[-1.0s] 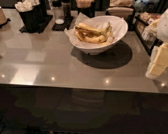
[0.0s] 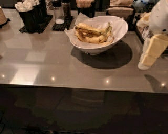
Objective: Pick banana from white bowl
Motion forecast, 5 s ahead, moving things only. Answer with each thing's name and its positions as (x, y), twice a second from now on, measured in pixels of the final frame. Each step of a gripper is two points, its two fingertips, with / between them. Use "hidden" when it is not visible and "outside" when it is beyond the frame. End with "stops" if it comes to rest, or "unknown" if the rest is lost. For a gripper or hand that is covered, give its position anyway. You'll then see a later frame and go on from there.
robot gripper: (143, 68)/(138, 24) (128, 51)/(122, 15) (117, 37)/(113, 5) (109, 37)/(106, 7) (99, 35)/(96, 8) (99, 35)/(96, 8) (97, 35)/(95, 9) (93, 36)/(92, 14) (91, 35)/(91, 20) (91, 35)/(91, 21) (91, 35)/(91, 23)

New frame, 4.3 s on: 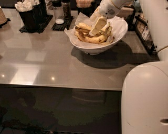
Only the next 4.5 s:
brown-streaked banana: (91, 31) (91, 31) (91, 31) (91, 31) (90, 31) (90, 31) (91, 30) (93, 26) (100, 18) (110, 17)
robot gripper: (91, 35)/(91, 20) (91, 35)/(91, 22) (90, 36)/(90, 24) (90, 36)/(90, 26) (90, 36)/(90, 26) (90, 34)/(90, 27) (91, 33)/(91, 27) (93, 29)/(92, 22) (99, 21)/(97, 14) (108, 22)/(107, 13)

